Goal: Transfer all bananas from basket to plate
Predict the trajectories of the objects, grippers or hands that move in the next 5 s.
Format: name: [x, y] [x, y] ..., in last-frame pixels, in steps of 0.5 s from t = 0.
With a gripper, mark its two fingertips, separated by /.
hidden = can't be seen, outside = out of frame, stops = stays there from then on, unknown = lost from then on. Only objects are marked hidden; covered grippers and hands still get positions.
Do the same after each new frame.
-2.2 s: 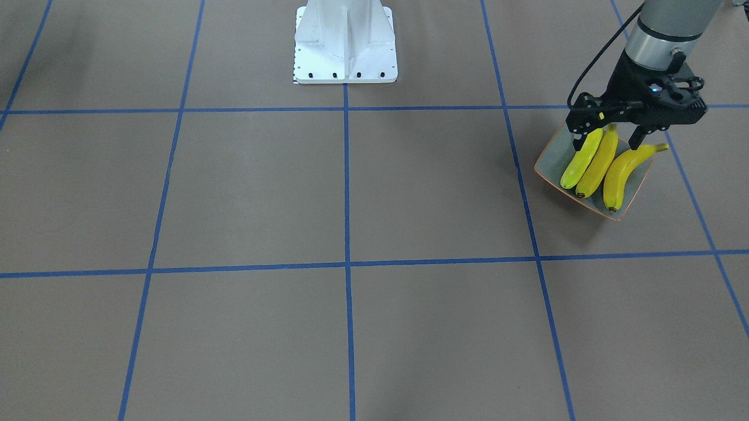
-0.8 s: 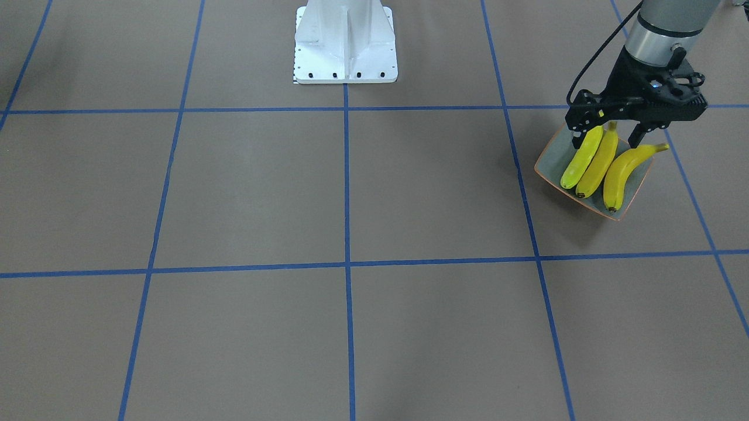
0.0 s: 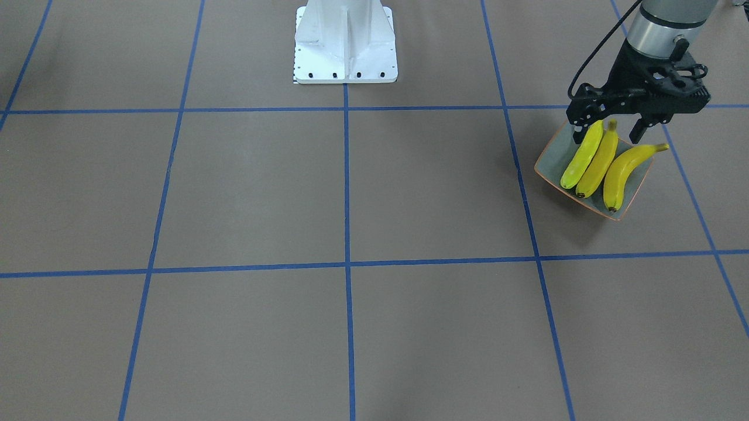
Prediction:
yellow banana: hidden hidden hidden hidden hidden hidden hidden hidden hidden [53, 237] [113, 224]
robot's left gripper: [631, 141]/[579, 141] [633, 139]/[581, 139] [635, 138]/[583, 138] [635, 136]/[582, 136] [635, 134]/[582, 134] [635, 133]/[583, 133] [635, 133]/[582, 132] [631, 133]/[579, 132] [601, 142]/[551, 141] [537, 147]/[490, 147] [489, 166]/[447, 164]
robot's right gripper: outside outside outside outside outside outside outside outside outside [11, 210]/outside [179, 191]/[162, 192]

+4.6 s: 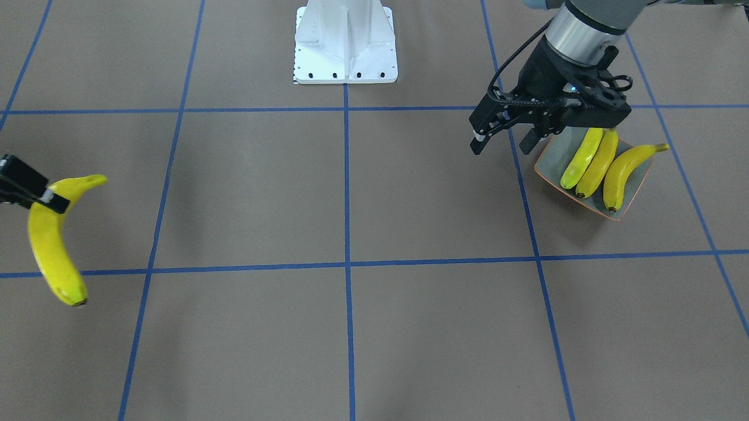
yellow banana: [53, 237] [138, 219] [223, 201] [309, 182] [326, 159] [343, 135] [356, 116] [359, 110] [362, 103] stops
robot's left gripper: [522, 151]/[477, 151] [473, 169]/[432, 167] [435, 171]/[398, 168] [425, 168]/[388, 163] [408, 165]/[374, 158] [397, 157]/[366, 148] [387, 149]/[359, 139] [380, 148]/[356, 141] [373, 144]/[348, 137] [368, 142]/[345, 135] [366, 141]/[345, 135]
robot's right gripper: [62, 209]/[47, 211] [214, 181]/[197, 182] [292, 160]/[274, 162] [325, 147]/[310, 150] [351, 117]/[339, 121] [364, 94]/[355, 99] [370, 77]/[364, 83] [368, 71]/[363, 79] stops

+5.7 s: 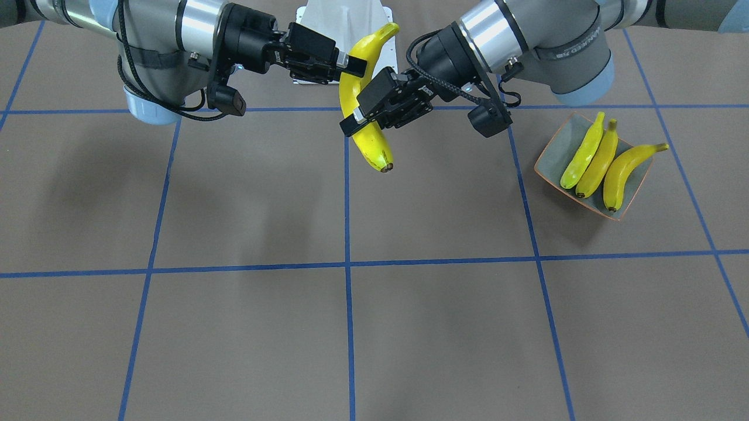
yellow banana: [360, 98] [396, 101] [431, 104] [466, 106] [507, 126] [554, 141] [565, 141] [567, 137] [567, 137] [566, 140] [566, 144]
robot's left gripper: [357, 135]/[343, 131] [359, 135]/[344, 130] [392, 131]/[379, 126] [461, 141]/[448, 134] [503, 157]/[489, 150] [549, 175]/[532, 169] [568, 162]/[548, 158] [569, 151]/[550, 147] [571, 150]/[552, 146] [568, 152]/[550, 148] [567, 156]/[549, 152]
robot's right gripper: [368, 72]/[364, 81] [362, 64]/[356, 83] [327, 65]/[324, 88] [289, 103]/[284, 124] [254, 147]/[243, 168] [198, 180]/[176, 200] [144, 205]/[112, 221] [105, 217]/[68, 229] [86, 219]/[49, 229] stops

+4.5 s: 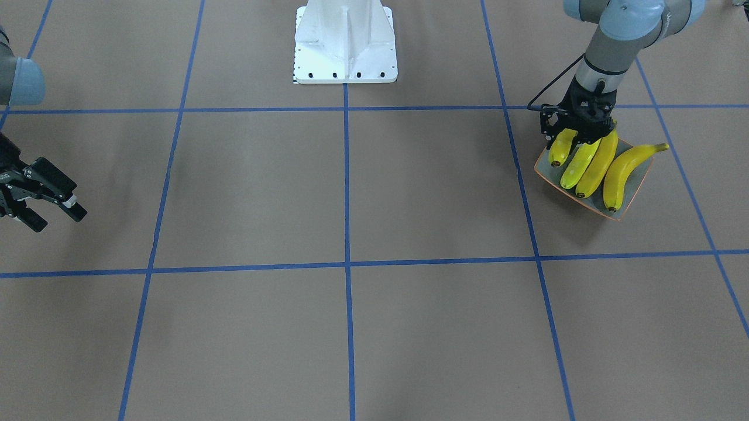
robot's left gripper: [568, 152]/[550, 148] [567, 156]/[549, 152] [569, 157]/[551, 152] [568, 159]/[551, 153] [568, 161]/[550, 155] [579, 161]/[542, 148] [582, 155]/[542, 139] [635, 157]/[590, 144] [725, 160]/[677, 146] outside/[739, 141] outside/[741, 140]
robot's right gripper: [83, 219]/[46, 229] [84, 218]/[47, 227] [85, 213]/[47, 223] [85, 211]/[47, 221] [85, 211]/[47, 221] [86, 209]/[47, 218] [73, 212]/[34, 220] outside outside outside outside

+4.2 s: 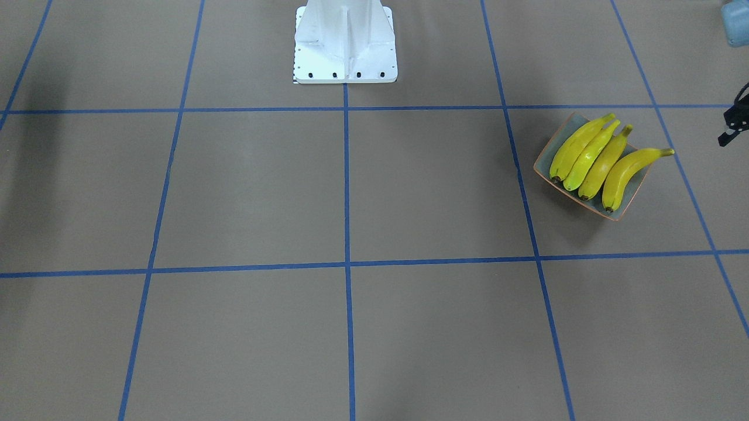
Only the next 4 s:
robot's left gripper: outside/[720, 145] outside/[742, 140] outside/[739, 138] outside/[738, 133] outside/[737, 132] outside/[737, 129] outside/[738, 126] outside/[739, 128] outside/[739, 132]

